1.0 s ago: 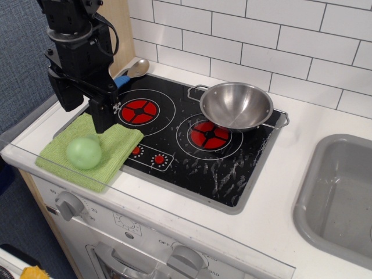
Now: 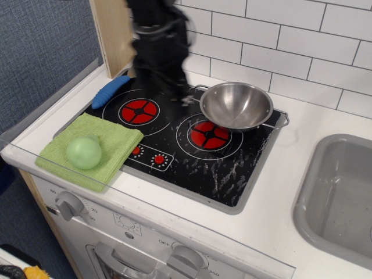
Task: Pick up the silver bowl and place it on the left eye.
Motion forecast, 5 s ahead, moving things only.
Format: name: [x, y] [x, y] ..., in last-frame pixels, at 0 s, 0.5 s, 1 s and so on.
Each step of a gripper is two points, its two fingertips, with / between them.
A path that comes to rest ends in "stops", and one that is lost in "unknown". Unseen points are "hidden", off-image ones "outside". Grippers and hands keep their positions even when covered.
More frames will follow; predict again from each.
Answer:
silver bowl with two handles: [237, 107] [237, 107] [237, 107] [232, 108] [230, 112] [185, 93] [141, 75] [142, 90] [152, 90] [158, 92] [158, 92]
black robot gripper: [149, 97]/[176, 117] [216, 107]/[238, 130] [229, 123]/[248, 148] [232, 126]/[243, 142] [236, 121]/[241, 128] [195, 102]/[202, 108] [155, 82]/[163, 87] [156, 97]/[164, 101] [166, 98]/[175, 102] [168, 87]/[192, 98] [151, 87]/[184, 102]

